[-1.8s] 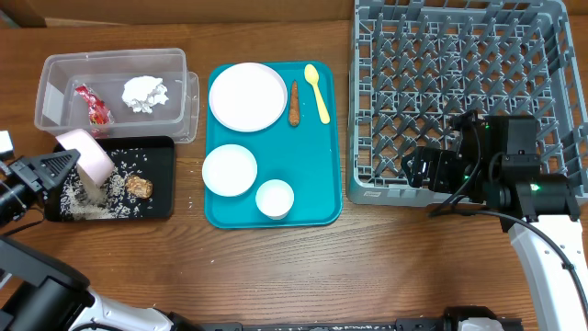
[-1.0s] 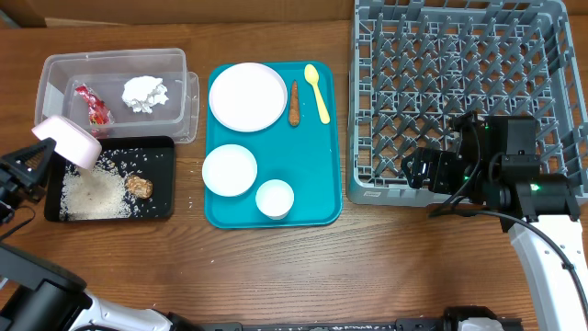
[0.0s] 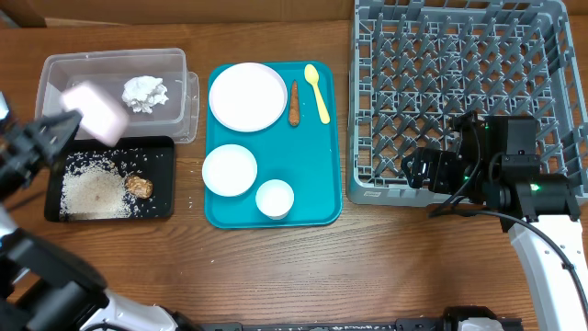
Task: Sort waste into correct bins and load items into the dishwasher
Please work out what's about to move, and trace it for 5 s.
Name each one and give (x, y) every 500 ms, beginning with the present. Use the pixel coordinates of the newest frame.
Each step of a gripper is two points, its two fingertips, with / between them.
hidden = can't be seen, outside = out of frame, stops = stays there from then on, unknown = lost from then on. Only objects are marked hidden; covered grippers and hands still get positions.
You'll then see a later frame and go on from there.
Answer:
pink bowl: (95, 112) (201, 109) (291, 117) (300, 145) (301, 149) (301, 149) (301, 149) (299, 150) (295, 155) (295, 159) (294, 160)
robot's left gripper: (85, 106)/(85, 106) (247, 65)/(247, 65) (314, 127)/(314, 127) (307, 147)/(315, 150) (292, 129)/(314, 135) (208, 67)/(243, 65) (165, 72)/(200, 65) (164, 71)/(200, 63) (163, 70)/(202, 62) (157, 70)/(207, 59) (157, 65)/(207, 54)
robot's right gripper: (403, 164)/(445, 168) (403, 163)/(445, 167) (403, 163)/(445, 167) (403, 163)/(445, 167) (395, 153)/(432, 154) (326, 122)/(366, 110) (310, 146)/(342, 135) (310, 150)/(335, 137) (312, 159)/(322, 152) (311, 124)/(315, 122) (306, 98)/(324, 90)

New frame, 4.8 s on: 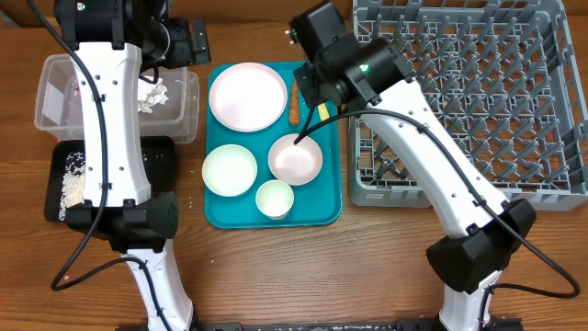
pink bowl: (295, 159) (292, 162) (290, 165) (298, 141) (322, 74) hidden hidden (412, 6) (402, 13) (379, 41) (375, 43)
robot's right gripper: (319, 79)/(324, 76) (302, 144)/(319, 136) (310, 161)/(316, 159) (317, 158)/(317, 158) (360, 62)/(360, 62) outside outside (422, 13)/(422, 13) (416, 22)/(416, 22) (360, 47)/(389, 38) (340, 59)/(384, 45)

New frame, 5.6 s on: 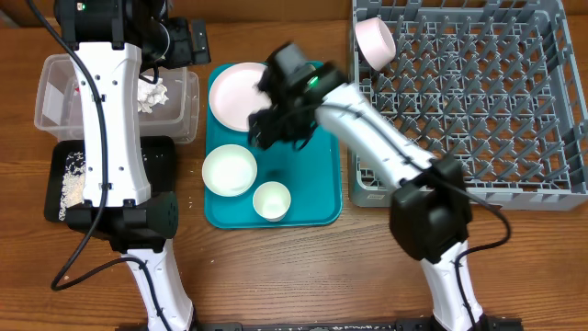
white bowl: (230, 170) (230, 170) (237, 165) (268, 123) hidden hidden hidden (460, 10) (454, 12) (434, 24) (424, 35)
robot's right gripper: (251, 145)/(280, 138) (251, 162)/(270, 157) (262, 161)/(264, 161) (301, 113)/(301, 113) (436, 49)/(436, 49) (488, 15)/(488, 16) outside (470, 13)/(472, 12) (470, 17)/(471, 16) (447, 35)/(451, 34) (417, 45)/(444, 32)

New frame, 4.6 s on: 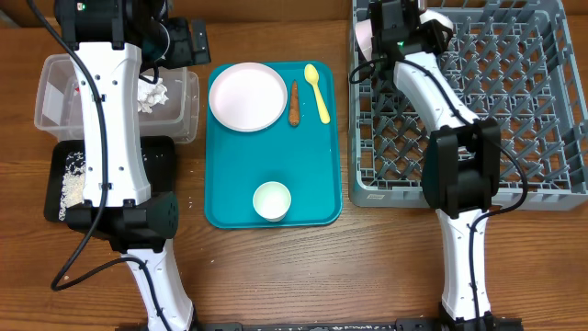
white bowl: (429, 27) (423, 37) hidden (420, 42) (420, 42) (420, 42) (420, 42) (420, 42) hidden hidden hidden
pink plate: (248, 97) (248, 97) (248, 97) (248, 97) (248, 97) (243, 108) (256, 104) (295, 74) (372, 23) (434, 44) (464, 62)
brown carrot: (294, 104) (294, 104) (294, 104) (294, 104) hidden hidden hidden (309, 99) stops
robot's right gripper: (441, 39)/(450, 35) (417, 44)/(445, 32) (377, 35)/(415, 27) (274, 80)/(291, 80) (268, 108)/(281, 111) (274, 119)/(284, 122) (284, 118)/(284, 118) (340, 73)/(340, 73) (477, 28)/(477, 28) (494, 54)/(494, 54) (490, 74)/(490, 74)

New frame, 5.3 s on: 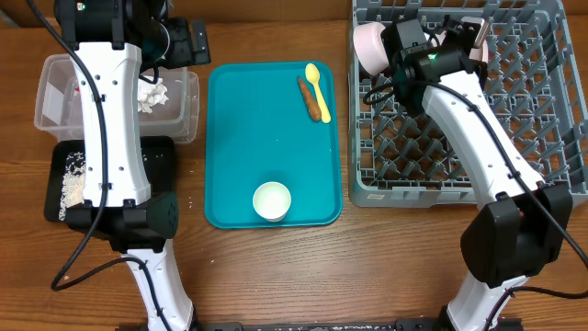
pink plate: (455, 70) (450, 74) (440, 88) (435, 97) stops
robot's left gripper: (156, 65)/(207, 54) (156, 65)/(207, 54) (156, 65)/(207, 54) (156, 65)/(207, 54) (156, 65)/(207, 54) (156, 65)/(207, 54) (156, 54)/(207, 43) (162, 61)/(211, 49) (169, 63)/(217, 50) stops
robot's right gripper: (483, 77)/(484, 77) (479, 80)/(480, 80) (479, 87)/(482, 87) (450, 85)/(490, 90) (354, 89)/(393, 91) (314, 140)/(343, 140) (308, 131)/(337, 130) (307, 91)/(335, 90) (302, 82)/(324, 80) (314, 83)/(332, 82) (314, 91)/(329, 89)

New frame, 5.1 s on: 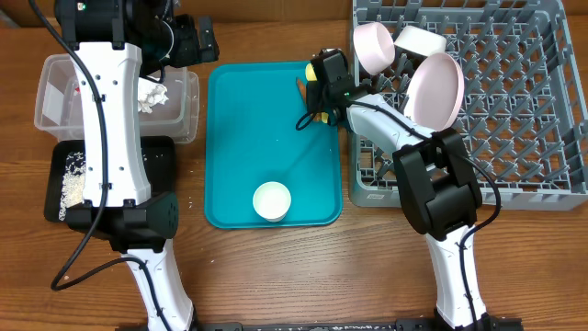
yellow spoon: (317, 93) (312, 100) (309, 115) (313, 122) (347, 100) (367, 108) (372, 113) stops
brown carrot: (308, 100) (301, 107) (296, 112) stops
robot's left gripper: (170, 64)/(218, 51) (170, 64)/(218, 51) (170, 65)/(218, 52) (170, 65)/(218, 52) (170, 65)/(218, 52) (170, 59)/(218, 47) (171, 59)/(219, 47) (185, 72)/(234, 62) (205, 151)/(257, 149) (239, 194)/(267, 193) (254, 199)/(255, 199)
robot's right gripper: (313, 93)/(329, 92) (311, 106)/(321, 106) (307, 130)/(310, 130) (312, 142)/(314, 142) (345, 112)/(347, 112) (378, 108)/(380, 108) (362, 121)/(392, 115) (355, 112)/(385, 109) (347, 114)/(375, 111) (339, 120)/(366, 116) (339, 118)/(365, 114)

